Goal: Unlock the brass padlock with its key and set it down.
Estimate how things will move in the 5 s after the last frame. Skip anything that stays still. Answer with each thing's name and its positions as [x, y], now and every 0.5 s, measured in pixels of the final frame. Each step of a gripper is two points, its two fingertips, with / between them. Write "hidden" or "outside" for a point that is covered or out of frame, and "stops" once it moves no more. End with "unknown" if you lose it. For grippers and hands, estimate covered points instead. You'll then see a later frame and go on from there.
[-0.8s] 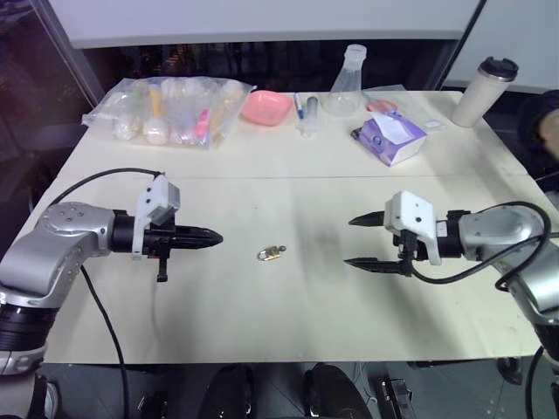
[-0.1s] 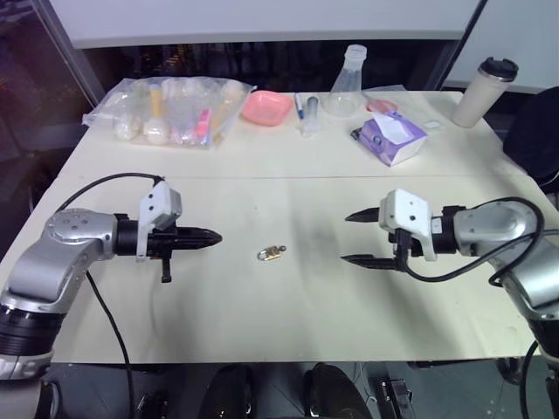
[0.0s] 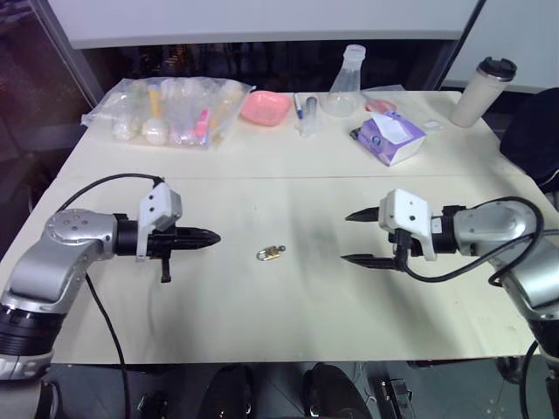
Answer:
brass padlock: [268, 254] [270, 253] [273, 251] [270, 246] [271, 224] [281, 199] [283, 203] [285, 212] [283, 212] [283, 203] [284, 199]
small silver key: [281, 249] [283, 248] [286, 247] [283, 243] [285, 223] [298, 199] [299, 205] [301, 215] [299, 213] [300, 204] [301, 201]
left gripper: [218, 235]/[221, 238] [248, 233]/[254, 256] [273, 231]/[279, 261] [275, 233]/[279, 251] [278, 221]/[280, 230] [291, 198]/[291, 208] [292, 201]/[292, 212] [293, 209]/[293, 221] [293, 209]/[291, 221] [292, 201]/[292, 212] [292, 197]/[293, 208]
right gripper: [344, 219]/[340, 257] [344, 223]/[338, 261] [347, 226]/[339, 264] [345, 216]/[335, 255] [326, 197]/[318, 234] [301, 188]/[299, 213] [296, 201]/[297, 209] [296, 213]/[297, 216] [298, 197]/[301, 223] [292, 182]/[297, 217] [289, 189]/[293, 208]

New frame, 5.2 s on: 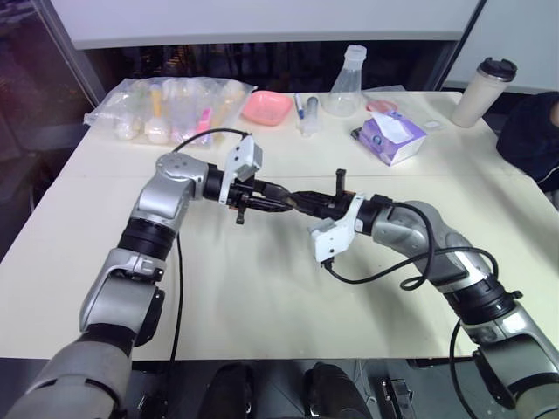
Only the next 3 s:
brass padlock: [283, 199] [285, 201] [286, 203] [286, 204] [285, 210] [284, 217] [286, 223]
small silver key: [300, 202] [301, 203] [301, 204] [301, 205] [300, 212] [299, 220] [300, 226]
left gripper: [292, 196]/[293, 208] [290, 199]/[290, 208] [286, 201]/[286, 207] [283, 203]/[281, 207] [266, 208]/[264, 210] [248, 208]/[245, 210] [240, 210]/[237, 212]
right gripper: [289, 195]/[293, 206] [289, 196]/[294, 207] [290, 197]/[294, 207] [290, 198]/[294, 208] [290, 205]/[294, 215] [290, 215]/[294, 223] [290, 217]/[293, 231]

